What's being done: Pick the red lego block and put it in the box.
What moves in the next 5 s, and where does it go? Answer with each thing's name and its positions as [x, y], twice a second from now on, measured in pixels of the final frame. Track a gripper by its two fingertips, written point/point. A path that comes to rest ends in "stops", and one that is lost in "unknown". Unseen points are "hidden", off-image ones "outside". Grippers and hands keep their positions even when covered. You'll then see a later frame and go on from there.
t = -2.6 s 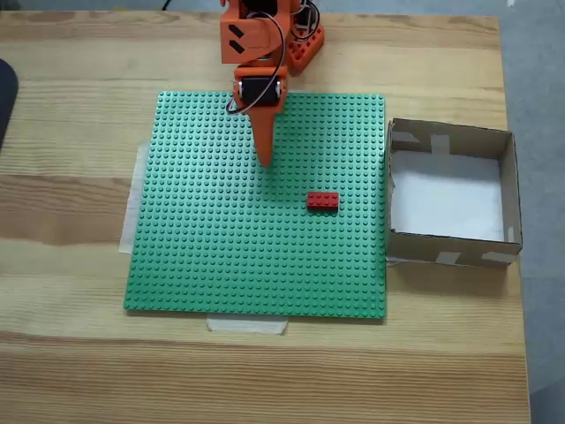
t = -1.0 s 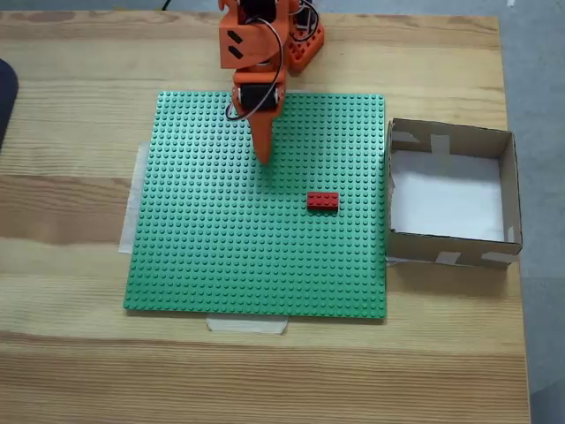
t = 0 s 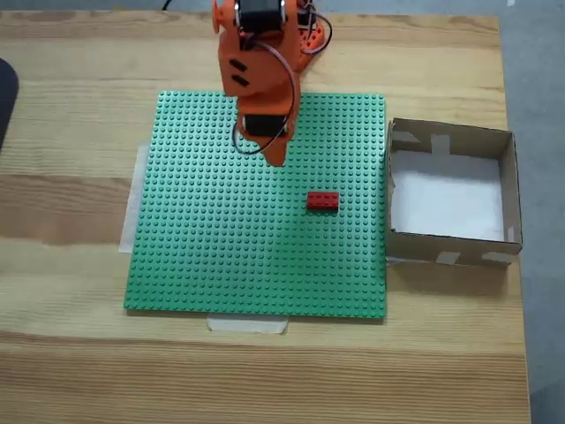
orange gripper: [277, 165]/[277, 161] [294, 172]/[293, 166] [310, 179]/[309, 172] [316, 198]/[315, 177] [319, 221]/[319, 181] [323, 223]/[322, 185] [323, 221]/[322, 188] [324, 220]/[322, 192] [324, 217]/[322, 194] [324, 210]/[322, 194] [327, 208]/[325, 194]

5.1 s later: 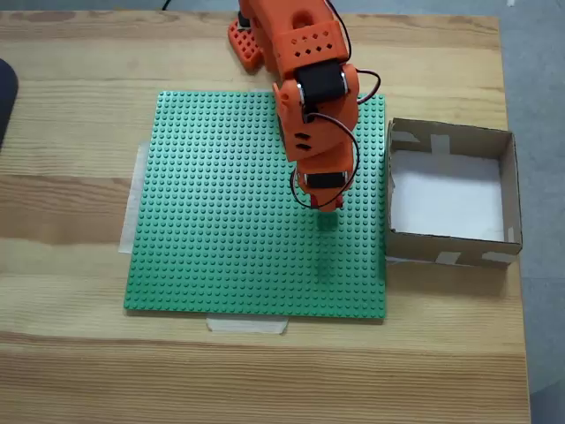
red lego block: [327, 200] [369, 183] [412, 166] [446, 154] [458, 158] [464, 161] [467, 169] [460, 194] [456, 208] stops
orange gripper: [328, 208]/[326, 194] [373, 191]/[368, 178] [418, 174]/[411, 162] [453, 162]/[443, 150] [466, 165]/[455, 153] [473, 169]/[460, 156] [477, 173]/[461, 158] [475, 175]/[458, 159] [459, 170]/[445, 158] [389, 161]/[385, 155] [305, 159]/[304, 155]

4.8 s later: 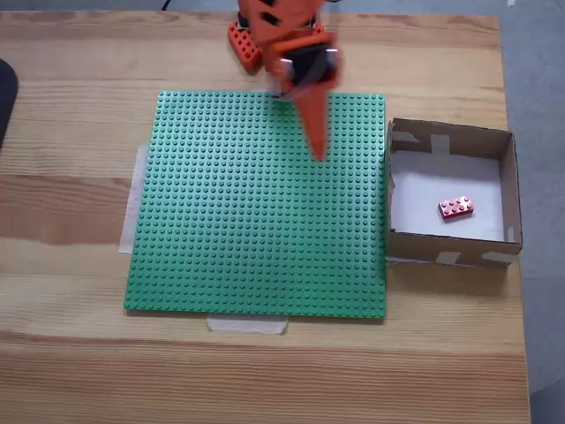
orange gripper: [320, 160]/[320, 155] [281, 158]/[281, 154] [257, 159]/[258, 155] [257, 165]/[257, 161] stops

